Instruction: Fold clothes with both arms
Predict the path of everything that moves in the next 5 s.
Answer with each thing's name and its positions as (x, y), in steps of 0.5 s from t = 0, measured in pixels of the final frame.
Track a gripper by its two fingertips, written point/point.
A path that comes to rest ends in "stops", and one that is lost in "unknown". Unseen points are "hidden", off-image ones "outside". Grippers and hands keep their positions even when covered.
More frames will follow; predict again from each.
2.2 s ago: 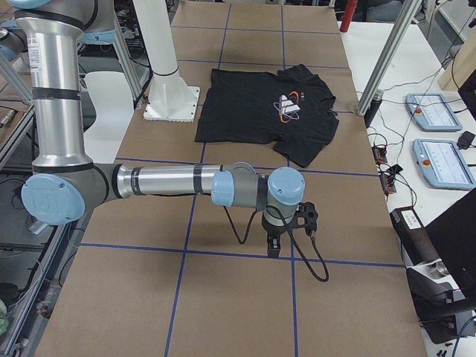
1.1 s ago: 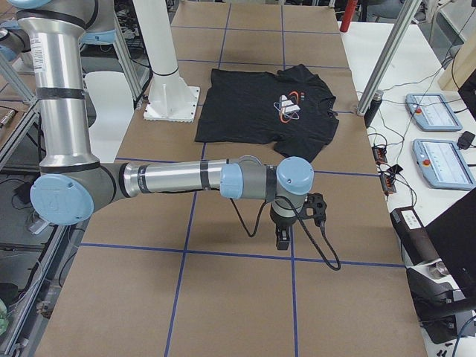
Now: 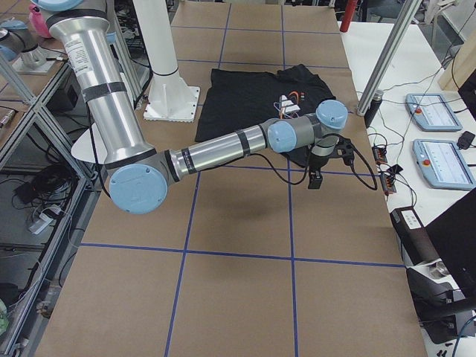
robot's left gripper: (297, 2)/(293, 7) (300, 17)/(297, 22) (301, 19)/(299, 23) stops
robot's right gripper: (307, 166)/(310, 187) (308, 161)/(313, 181) (313, 147)/(320, 165) (312, 147)/(320, 164) (308, 150)/(315, 164) (305, 154)/(311, 167) (303, 156)/(309, 169) (301, 158)/(307, 169) (301, 159)/(305, 168) (301, 161)/(304, 168) (303, 162)/(303, 162)

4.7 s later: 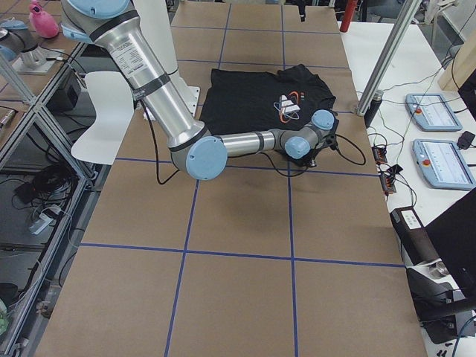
robot's left gripper: (303, 18)/(302, 22) (303, 18)/(303, 22) (303, 18)/(303, 21) (304, 17)/(303, 21) (304, 17)/(303, 21) (304, 17)/(303, 21) (304, 17)/(303, 21) (304, 17)/(303, 21) (306, 21)/(306, 25) (308, 42)/(309, 46) (308, 55)/(308, 61)
robot's right gripper: (302, 163)/(303, 165) (304, 156)/(304, 157) (308, 136)/(308, 136) (304, 116)/(304, 117) (308, 111)/(308, 111) (312, 111)/(312, 111) (308, 108)/(308, 109) (308, 102)/(311, 109) (313, 83)/(316, 97) (311, 79)/(314, 95) (311, 79)/(313, 94)

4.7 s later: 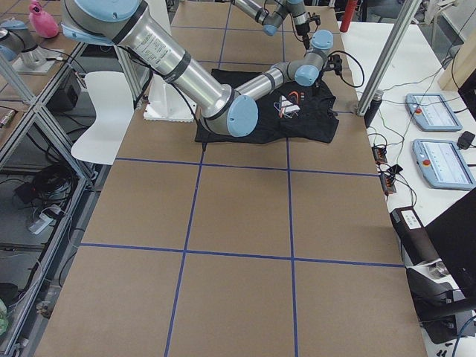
robot's left gripper: (308, 49)/(309, 55) (307, 57)/(307, 63) (305, 59)/(305, 65) (304, 61)/(304, 66) (303, 62)/(303, 67) (303, 63)/(303, 67) (302, 64)/(303, 67) (303, 64)/(303, 67) (303, 65)/(303, 66) stops

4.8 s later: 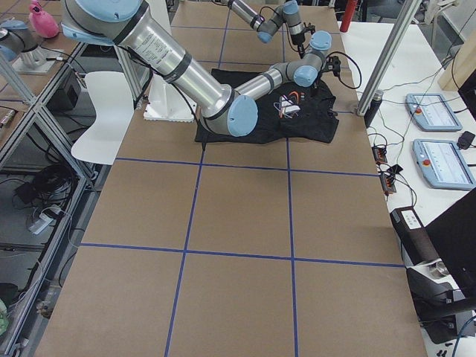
robot's left gripper: (304, 64)/(304, 64) (301, 65)/(301, 66) (304, 80)/(304, 80) (308, 86)/(308, 86) (310, 87)/(310, 87) (312, 87)/(312, 87) (315, 88)/(315, 88) (316, 89)/(316, 89) (313, 87)/(318, 89) (302, 78)/(308, 80) (286, 62)/(290, 64)
robot's right gripper: (310, 80)/(312, 96) (310, 80)/(312, 96) (310, 81)/(312, 96) (311, 81)/(313, 96) (312, 89)/(314, 105) (313, 101)/(316, 117) (314, 104)/(317, 121) (314, 105)/(317, 122) (313, 104)/(317, 121) (308, 105)/(310, 122) (298, 114)/(297, 131)

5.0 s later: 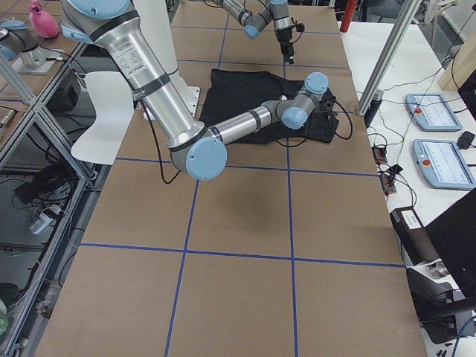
robot's left gripper: (286, 62)/(291, 64) (274, 49)/(277, 51) (274, 45)/(277, 47) stops
robot's right gripper: (298, 113)/(297, 131) (274, 123)/(272, 140) (242, 120)/(239, 137) (222, 121)/(218, 137) (210, 125)/(206, 140) (206, 129)/(202, 143) (202, 130)/(199, 142) (200, 133)/(198, 142) (200, 135)/(198, 143) stops

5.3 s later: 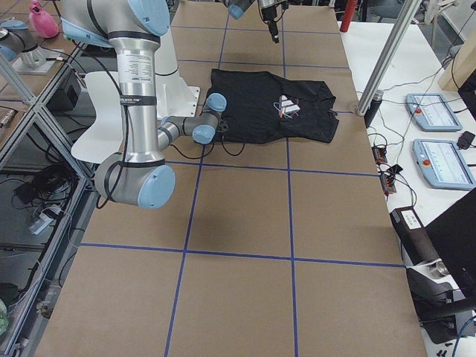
robot's left gripper: (275, 42)/(277, 44) (275, 42)/(277, 44) (274, 42)/(276, 44) (268, 43)/(270, 46) (245, 52)/(246, 56) (228, 62)/(230, 67) (219, 66)/(221, 71) (216, 67)/(217, 73) stops
robot's right gripper: (197, 137)/(196, 142) (197, 138)/(197, 139) (199, 137)/(199, 137) (206, 130)/(206, 130) (205, 128)/(205, 128) (205, 125)/(205, 126) (206, 124)/(206, 125) stops

